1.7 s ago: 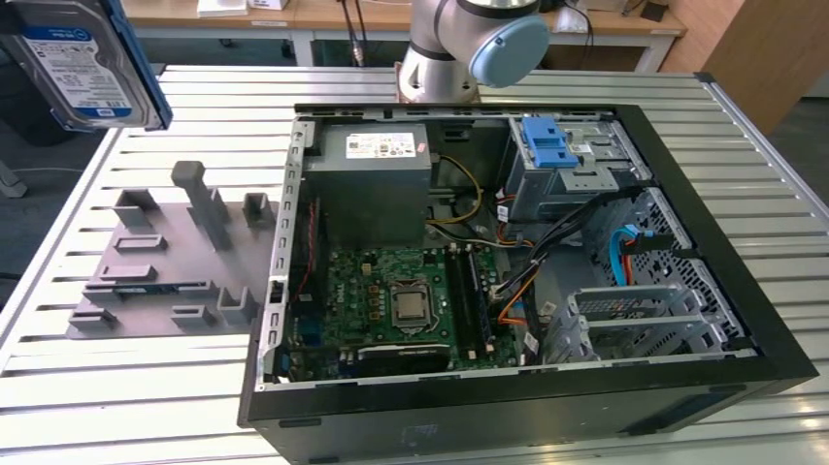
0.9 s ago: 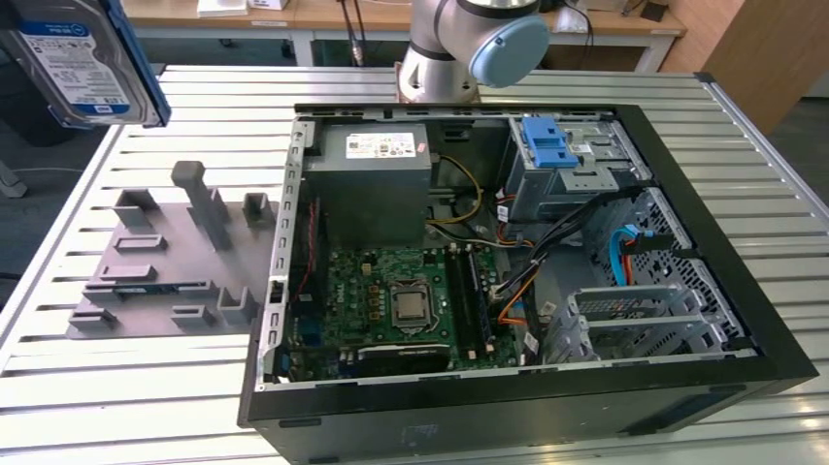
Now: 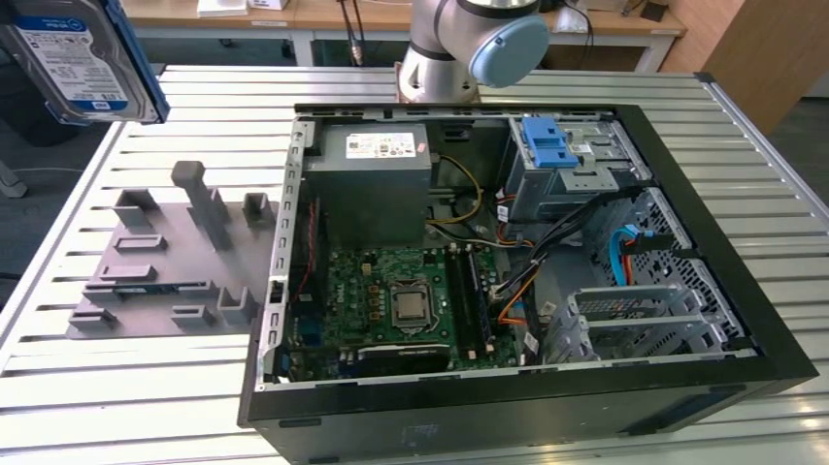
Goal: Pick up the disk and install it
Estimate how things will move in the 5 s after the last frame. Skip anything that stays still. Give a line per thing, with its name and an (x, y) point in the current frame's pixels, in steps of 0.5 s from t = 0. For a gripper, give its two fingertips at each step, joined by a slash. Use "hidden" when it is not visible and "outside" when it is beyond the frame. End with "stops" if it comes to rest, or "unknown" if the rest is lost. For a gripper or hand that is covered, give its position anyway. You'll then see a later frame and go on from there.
hard disk in blue caddy: (76, 53) (76, 52) (75, 51) (74, 49) (73, 46) (72, 44) (70, 41) (68, 37) (66, 33) (63, 29) (61, 25)
gripper: (25, 8)/(9, 23) (24, 7)/(8, 22) (23, 6)/(8, 21) (22, 3)/(6, 18) outside/(4, 14) outside/(2, 12) outside/(0, 9) outside outside outside outside

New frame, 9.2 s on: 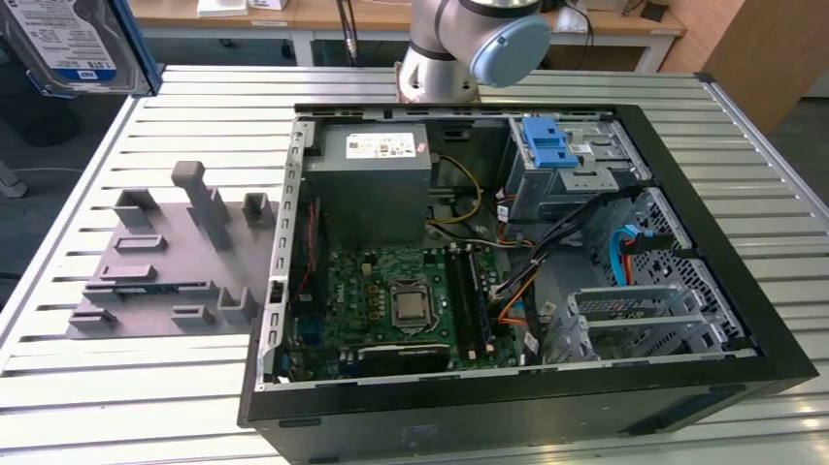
hard disk in blue caddy: (65, 22) (69, 23) (72, 23) (75, 24) (77, 24) (80, 25) (82, 27) (84, 28) (86, 30) stops

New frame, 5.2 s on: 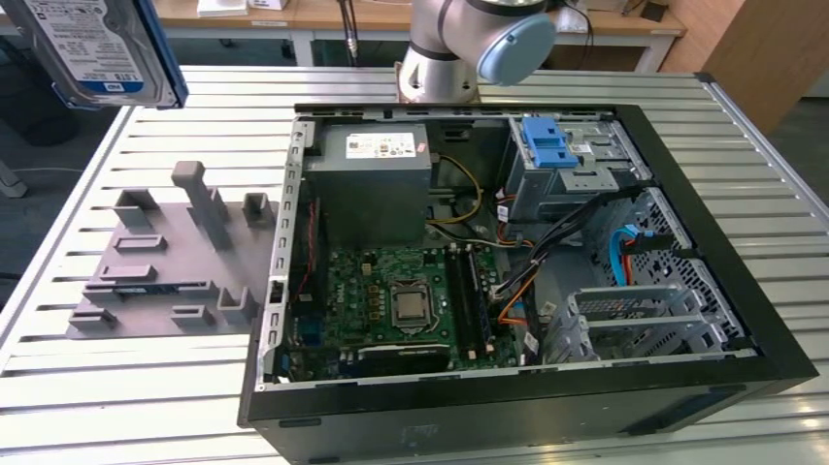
hard disk in blue caddy: (92, 34) (96, 35) (100, 37) (103, 39) (107, 41) (111, 43) (115, 45) (118, 47) (122, 48) (125, 50) (129, 51)
gripper: outside outside outside outside outside outside/(33, 1) outside/(36, 2) outside/(40, 4) outside/(45, 6) outside/(49, 7) outside/(53, 8)

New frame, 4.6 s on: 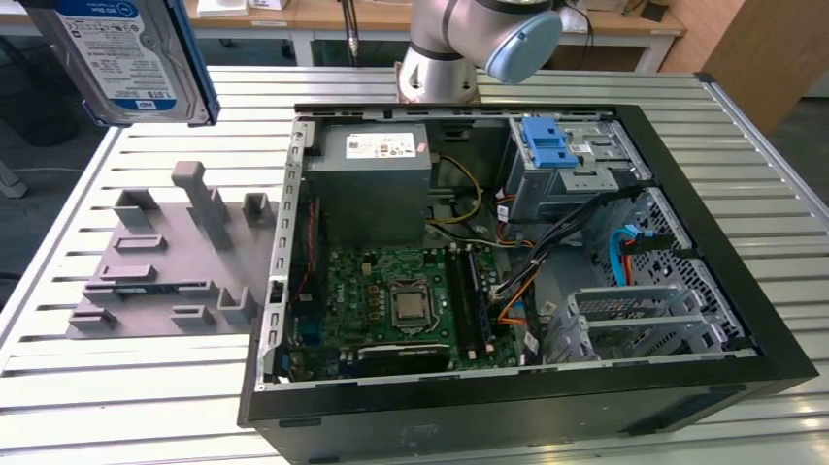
hard disk in blue caddy: (126, 50) (130, 51) (134, 52) (138, 53) (142, 54) (145, 55) (149, 56) (152, 57) (156, 58) stops
gripper: outside/(50, 8) outside/(54, 9) outside/(59, 10) outside/(63, 11) outside/(67, 12) outside/(71, 12) outside/(75, 13) outside/(77, 14) outside/(82, 15) outside/(87, 15) outside/(90, 16)

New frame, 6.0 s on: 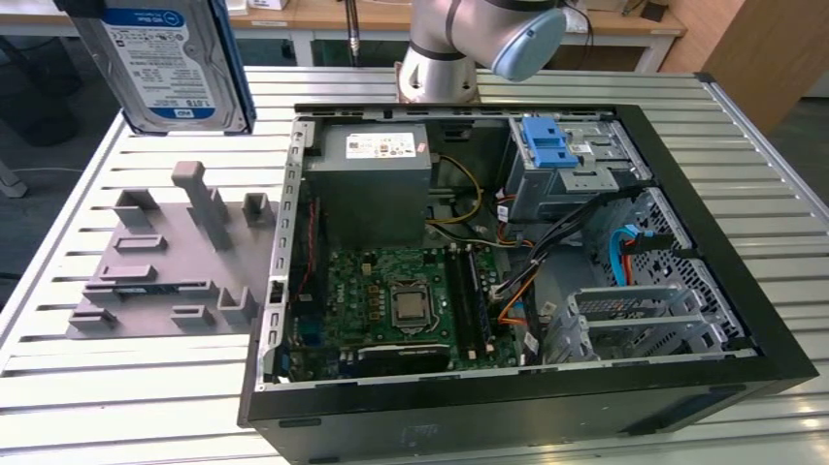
hard disk in blue caddy: (167, 59) (171, 60) (174, 61) (177, 61) (180, 61) (183, 62) (187, 62) (189, 62) (191, 62) stops
gripper: outside/(96, 17) outside/(98, 17) (115, 0)/(101, 18) (120, 1)/(106, 19) (124, 1)/(111, 19) (127, 2)/(114, 19) (130, 2)/(118, 20) (133, 2)/(121, 20) (135, 2)/(123, 20) stops

